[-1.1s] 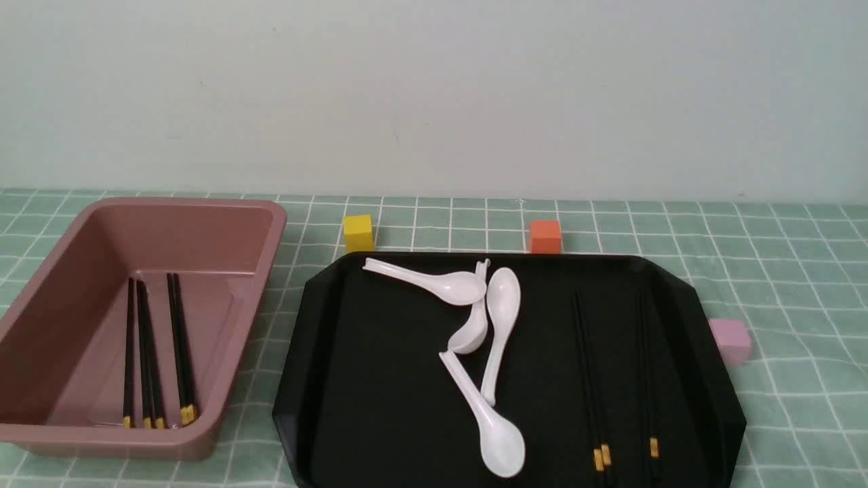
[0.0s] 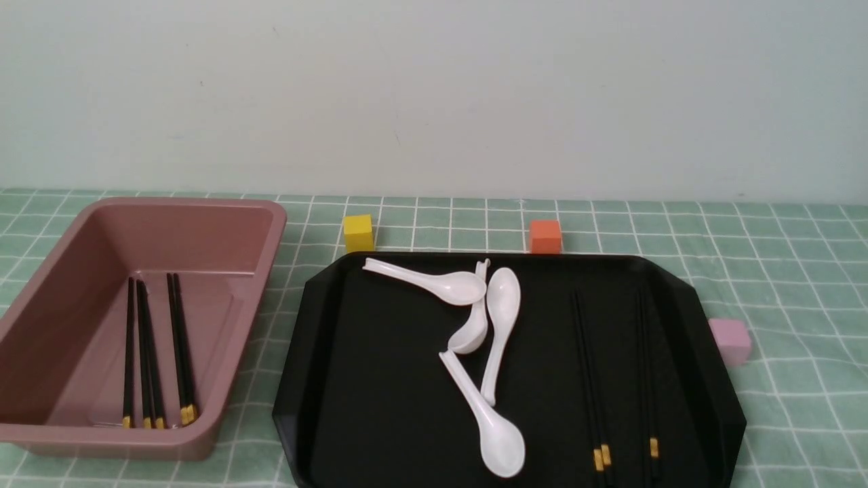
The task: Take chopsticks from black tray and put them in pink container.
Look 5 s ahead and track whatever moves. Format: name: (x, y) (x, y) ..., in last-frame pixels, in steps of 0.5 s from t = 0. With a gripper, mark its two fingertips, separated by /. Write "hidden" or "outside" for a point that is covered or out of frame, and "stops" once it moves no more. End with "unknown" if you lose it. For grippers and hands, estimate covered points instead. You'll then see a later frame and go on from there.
pair of black chopsticks with gold bands: (591, 388) (591, 388) (591, 388) (591, 388) (591, 388) (591, 388) (591, 388) (594, 369) (598, 333) (322, 207) (165, 277)
robot's right gripper: outside outside outside outside (781, 456)/(782, 456) (609, 417)/(615, 418) (565, 412)/(599, 412) (569, 432)/(596, 431) (586, 384)/(604, 384) (276, 237)/(295, 240) (139, 290)/(158, 294)

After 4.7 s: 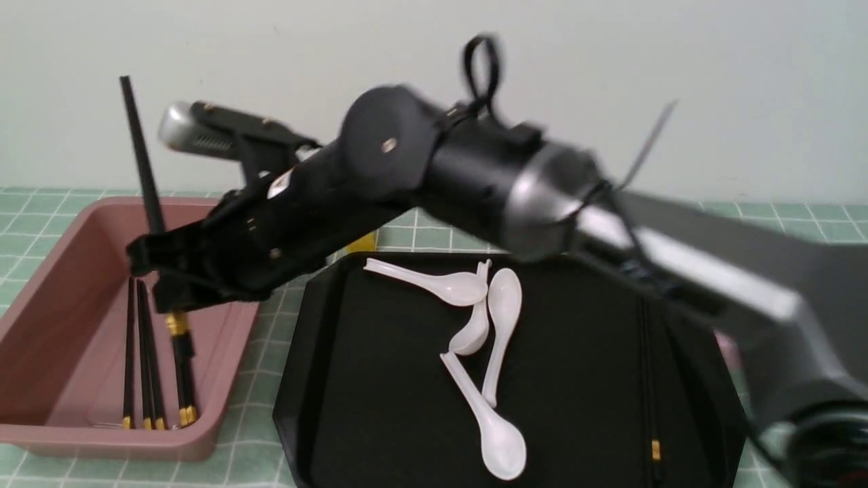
pair of black chopsticks with gold bands: (155, 220) (175, 327) (179, 351) stops
robot's right gripper: (151, 268)/(170, 271) (133, 324)/(169, 331) (153, 247)/(177, 248) (587, 75)/(588, 75) (827, 365)/(828, 364) (772, 402)/(773, 400) (766, 431)/(768, 428) outside outside stops

